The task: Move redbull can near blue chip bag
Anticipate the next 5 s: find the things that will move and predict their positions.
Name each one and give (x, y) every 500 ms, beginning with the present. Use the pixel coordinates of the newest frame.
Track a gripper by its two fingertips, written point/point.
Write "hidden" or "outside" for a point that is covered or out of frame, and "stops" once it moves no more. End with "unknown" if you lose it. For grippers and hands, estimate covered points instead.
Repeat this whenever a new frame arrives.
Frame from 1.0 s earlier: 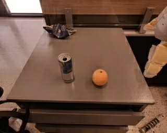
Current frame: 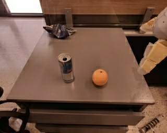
robot gripper: (140, 72)/(140, 28) (125, 73)/(131, 34) (109, 75)/(118, 39) (94, 75)/(106, 41) (83, 75)/(97, 41) (75, 76)/(90, 41) (67, 79)/(82, 44) (61, 76)/(73, 51) (61, 69)/(66, 58) (61, 69)/(65, 59) (60, 69)/(65, 59)

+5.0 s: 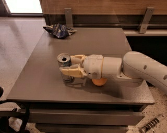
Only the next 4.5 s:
redbull can: (66, 68) (72, 59) (83, 45) (92, 35) (95, 29) (93, 27) (87, 25) (84, 26) (81, 27) (80, 28)
robot gripper: (60, 69)/(65, 59) (66, 60)/(71, 51) (78, 44)/(83, 38) (87, 34)/(92, 28) (91, 28)/(95, 24) (89, 26)/(93, 22) (83, 24)/(87, 20) (80, 25)/(84, 21) (78, 25)/(82, 22) (76, 26)/(81, 23)

